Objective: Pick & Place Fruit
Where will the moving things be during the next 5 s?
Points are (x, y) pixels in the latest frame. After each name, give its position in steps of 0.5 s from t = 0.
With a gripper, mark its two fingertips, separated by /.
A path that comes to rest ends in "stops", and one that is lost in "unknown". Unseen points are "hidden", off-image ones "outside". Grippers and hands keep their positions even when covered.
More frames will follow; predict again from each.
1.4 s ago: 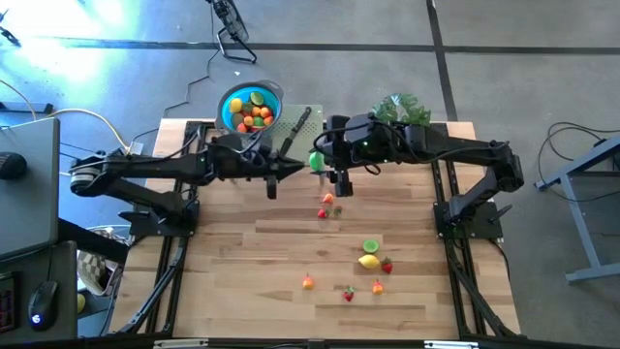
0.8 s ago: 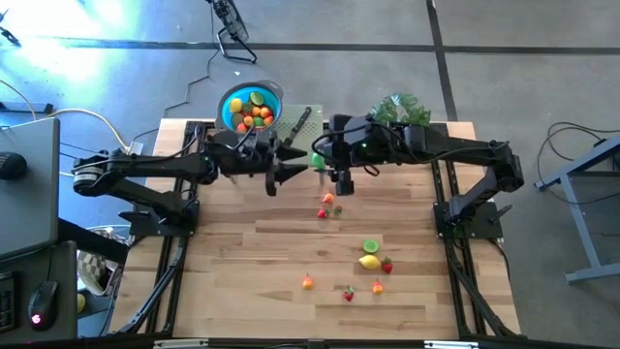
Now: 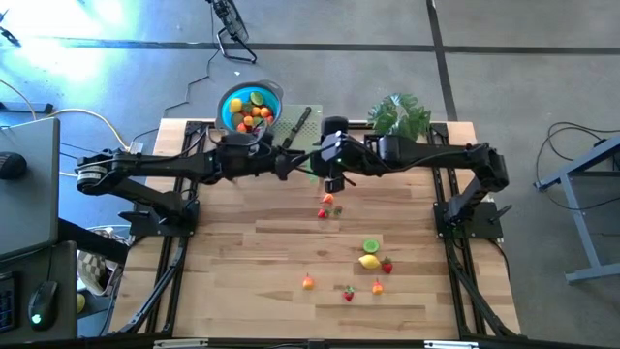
robot's left gripper: (306, 154)/(309, 157) (298, 180)/(298, 180) (281, 184)/(281, 184) (274, 195)/(274, 195) (272, 200)/(272, 200) (264, 201)/(264, 201) (254, 210)/(254, 210) (239, 219)/(239, 219) (231, 224)/(231, 224) (243, 222)/(243, 222) (240, 223)/(240, 223)
robot's right gripper: (316, 160)/(316, 146) (328, 174)/(327, 173) (317, 181)/(317, 181) (312, 183)/(312, 183) (322, 177)/(322, 177) (339, 166)/(339, 166) (346, 163)/(346, 163) (346, 159)/(346, 159) (347, 155)/(347, 155) stops

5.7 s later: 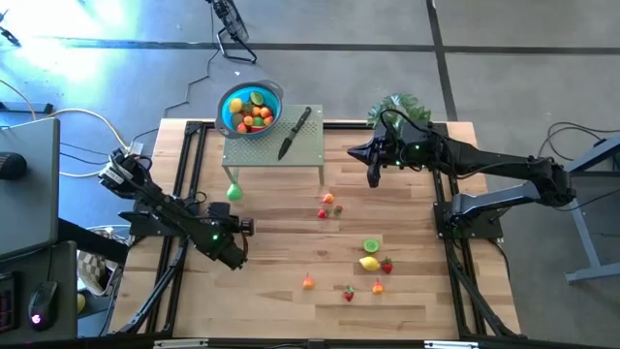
robot's left gripper: (233, 216)/(236, 216) (224, 210)/(245, 208) (220, 205)/(243, 203) (224, 198)/(245, 197) (226, 193)/(247, 193) (225, 195)/(247, 195) (229, 195)/(245, 195) (232, 195)/(245, 195) (240, 198)/(252, 198) (256, 198)/(269, 200) (276, 200)/(288, 204)

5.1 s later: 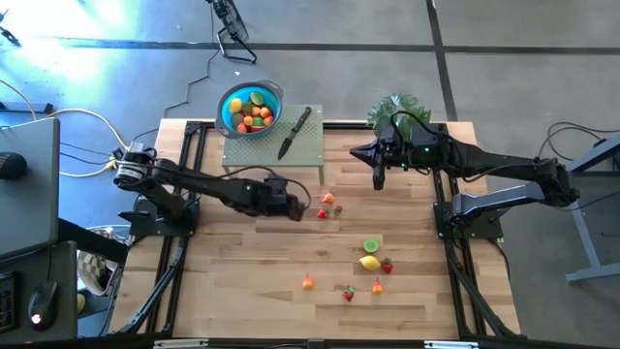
robot's left gripper: (281, 200)/(293, 205) (292, 186)/(305, 192) (278, 150)/(292, 157) (265, 119)/(279, 125) (249, 104)/(263, 107) (252, 102)/(266, 105) (252, 101)/(269, 105) (261, 114)/(268, 117) (271, 125)/(271, 126) (281, 143)/(281, 143) (288, 175)/(288, 175)
robot's right gripper: (350, 152)/(350, 152) (353, 150)/(353, 150) (358, 146)/(358, 146) (358, 144)/(358, 144) (361, 136)/(361, 136) (362, 134)/(362, 134) (362, 134)/(362, 134) (361, 138)/(361, 138) (361, 143)/(361, 143) (362, 153)/(362, 153) (357, 167)/(357, 167)

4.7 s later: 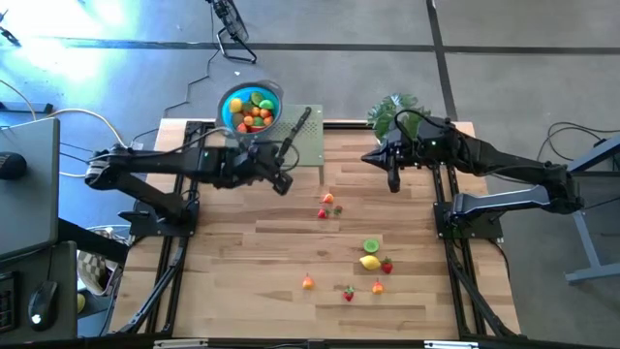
robot's left gripper: (284, 159)/(284, 159) (287, 183)/(287, 183) (288, 185)/(288, 185) (296, 189)/(296, 190) stops
robot's right gripper: (361, 159)/(361, 159) (351, 174)/(351, 174) (336, 191)/(336, 191) (334, 203)/(334, 203) (336, 202)/(336, 202) (333, 211)/(333, 202) (330, 215)/(331, 207) (329, 214)/(329, 207) stops

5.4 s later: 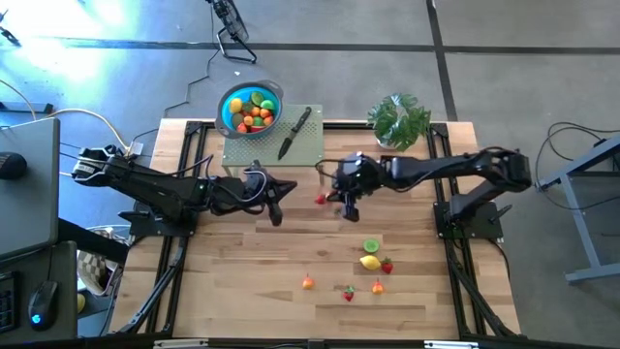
red toy fruit: (321, 200) (325, 166) (325, 161) stops
robot's left gripper: (298, 184)/(298, 184) (296, 181)/(296, 181) (297, 167)/(303, 174) (299, 148)/(304, 151) (313, 150)/(317, 153) (316, 149)/(321, 155) (317, 148)/(322, 155) (317, 149)/(322, 156) (323, 151)/(328, 159) (328, 156)/(333, 165) (332, 156)/(337, 166)
robot's right gripper: (328, 200)/(328, 200) (333, 169)/(333, 169) (333, 164)/(333, 164) stops

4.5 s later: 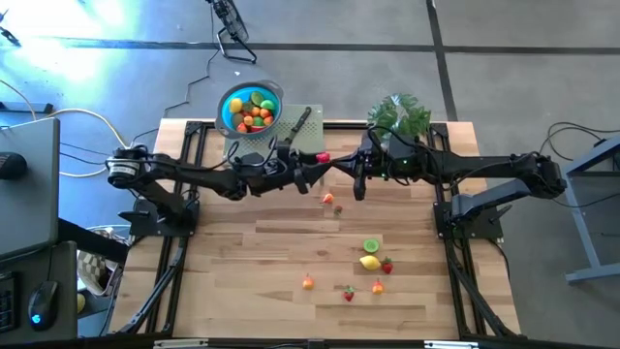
red toy fruit: (323, 158) (323, 158) (324, 158) (325, 158) (325, 159) (325, 159) (325, 159) (324, 159) (301, 127) (263, 109) (251, 108)
robot's left gripper: (328, 156)/(333, 165) (332, 156)/(337, 166) (333, 159)/(336, 165) (333, 160)/(336, 164) (334, 160)/(336, 164) (334, 161)/(336, 165) (333, 160)/(336, 165) (332, 159)/(335, 164) (309, 126)/(313, 130) (266, 106)/(273, 108) (239, 105)/(248, 106)
robot's right gripper: (332, 163)/(332, 163) (332, 163)/(332, 163) (332, 163)/(332, 163) (332, 163)/(332, 163) (332, 164)/(332, 164) (332, 165)/(332, 164) (331, 172)/(333, 161) (345, 167)/(352, 150) (355, 164)/(362, 149) (357, 157)/(366, 142) (359, 151)/(368, 137)

